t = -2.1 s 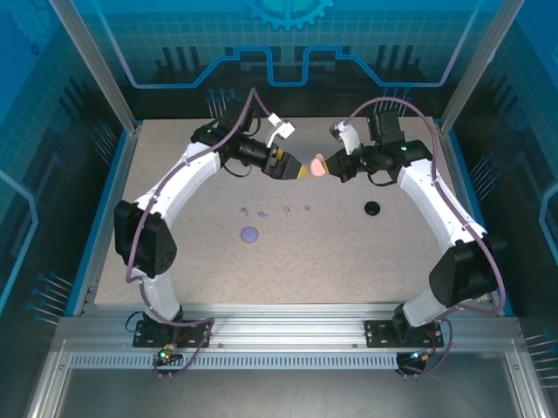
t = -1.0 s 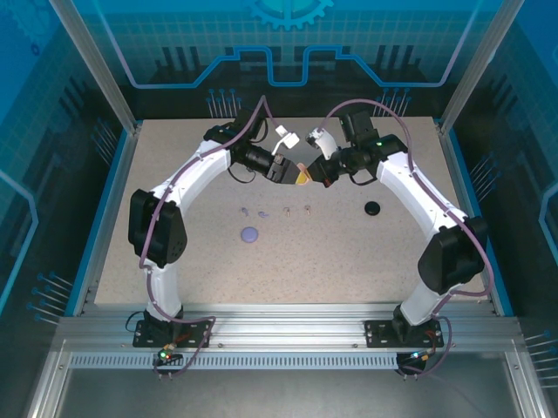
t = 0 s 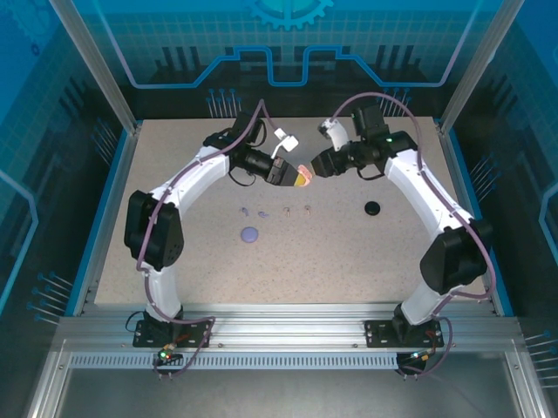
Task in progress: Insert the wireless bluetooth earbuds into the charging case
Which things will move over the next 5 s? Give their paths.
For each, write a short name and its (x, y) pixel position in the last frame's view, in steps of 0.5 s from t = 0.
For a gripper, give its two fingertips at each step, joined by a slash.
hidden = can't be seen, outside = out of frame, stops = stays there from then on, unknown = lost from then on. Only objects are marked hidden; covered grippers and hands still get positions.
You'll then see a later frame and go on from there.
pink charging case: (303, 175) (286, 161) (271, 150) (260, 142) (250, 134) (248, 132) (248, 132) (255, 136) (264, 142) (270, 143) (274, 144)
pink earbud: (287, 211) (287, 211) (287, 211) (287, 211) (287, 211) (287, 211) (287, 211) hidden hidden hidden (285, 131)
robot's left gripper: (302, 181)/(303, 182) (290, 172)/(292, 175) (265, 144)/(269, 146) (251, 133)/(257, 136) (250, 134)/(256, 137) (250, 134)/(255, 137) (250, 134)/(255, 137) (257, 138)/(262, 142) (266, 143)/(272, 148) (270, 142)/(276, 145) (278, 146)/(283, 150)
robot's right gripper: (312, 166)/(321, 161) (328, 160)/(344, 160) (302, 199)/(318, 200) (285, 204)/(296, 204) (282, 209)/(292, 208) (284, 211)/(291, 209) (286, 210)/(288, 209) (296, 189)/(298, 189) (322, 141)/(324, 141) (311, 119)/(313, 118) (289, 127)/(291, 126)

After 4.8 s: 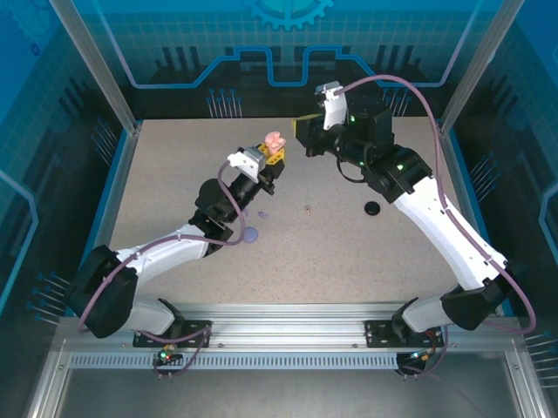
pink earbud: (292, 124) (275, 141) hidden hidden hidden (278, 145) (280, 143) (280, 144) (279, 146) stops
robot's right gripper: (297, 122)/(299, 122) (278, 135)/(280, 134) (276, 138)/(278, 137) (278, 139)/(280, 138) (275, 143)/(276, 142) (282, 138)/(282, 138) (284, 137)/(285, 137) (283, 138)/(283, 137) (283, 140)/(283, 140) (284, 147)/(284, 147) (278, 153)/(286, 147)

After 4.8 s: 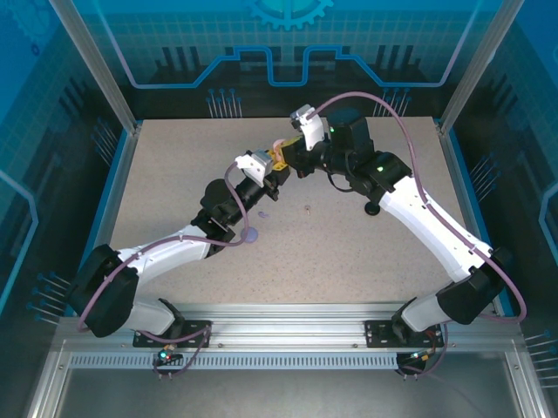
robot's right gripper: (282, 149)/(284, 148) (281, 147)/(297, 138) (326, 125)/(345, 127) (311, 197)/(326, 198) (304, 207)/(315, 207) (303, 210)/(313, 209) (304, 210)/(313, 209) (306, 209)/(310, 209) (310, 206)/(312, 206) (320, 164)/(321, 164) (328, 122)/(330, 122)

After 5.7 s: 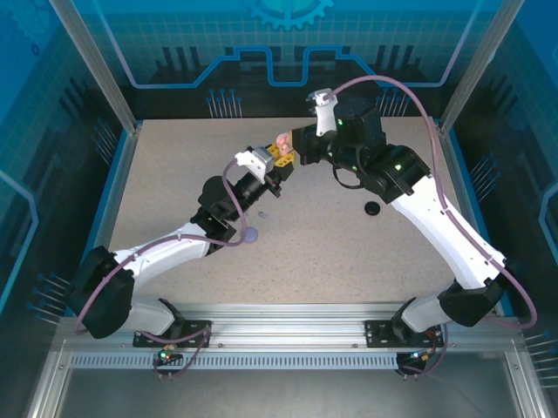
robot's right gripper: (294, 133)/(296, 132) (292, 134)/(293, 134) (292, 136)/(293, 136) (291, 139)/(292, 138) (292, 140)/(294, 139) (291, 141)/(296, 140) (290, 140)/(297, 139) (287, 135)/(296, 133) (281, 131)/(291, 130) (284, 129)/(289, 128) (293, 127)/(297, 127)

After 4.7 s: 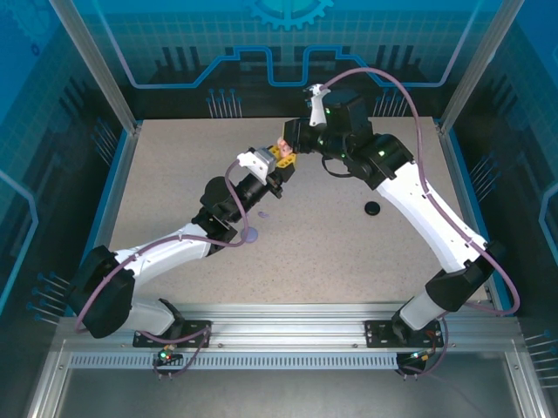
robot's right gripper: (287, 128)/(290, 128) (296, 127)/(299, 127) (293, 134)/(296, 133) (295, 122)/(297, 121) (292, 127)/(294, 126) (289, 129)/(291, 129) (291, 133)/(293, 132) (293, 136)/(295, 136) (293, 143)/(296, 141) (297, 134)/(316, 130) (317, 133)/(323, 133)

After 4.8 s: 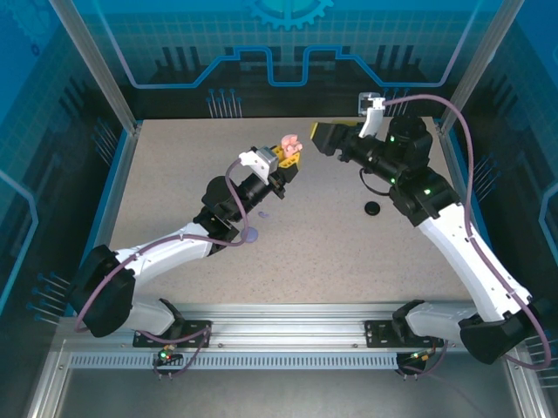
pink charging case: (290, 146) (292, 147) (292, 147) (293, 147) (294, 149) (300, 153) (306, 157) (311, 164) (321, 168) (331, 180) hidden
pink earbud: (289, 146) (290, 147) (291, 147) (291, 147) (292, 149) (299, 153) (303, 155) hidden hidden hidden hidden
pink earbud: (297, 146) (298, 148) (299, 148) (299, 148) (300, 149) (306, 153) (310, 154) hidden hidden hidden hidden
robot's left gripper: (292, 148)/(297, 153) (293, 149)/(298, 154) (294, 150)/(299, 155) (294, 150)/(299, 154) (294, 150)/(299, 155) (304, 153)/(309, 158) (307, 157)/(312, 162) (308, 156)/(313, 161) (321, 171)/(325, 173) (338, 189)/(342, 188) (338, 201)/(342, 199)
robot's right gripper: (315, 125)/(332, 124) (304, 157)/(305, 157) (303, 154)/(303, 154) (306, 152)/(306, 152) (307, 143)/(307, 143) (317, 111)/(319, 111) (296, 134)/(297, 134) (316, 141)/(323, 141) (349, 166)/(369, 172) (354, 176)/(375, 183) (354, 176)/(376, 184)

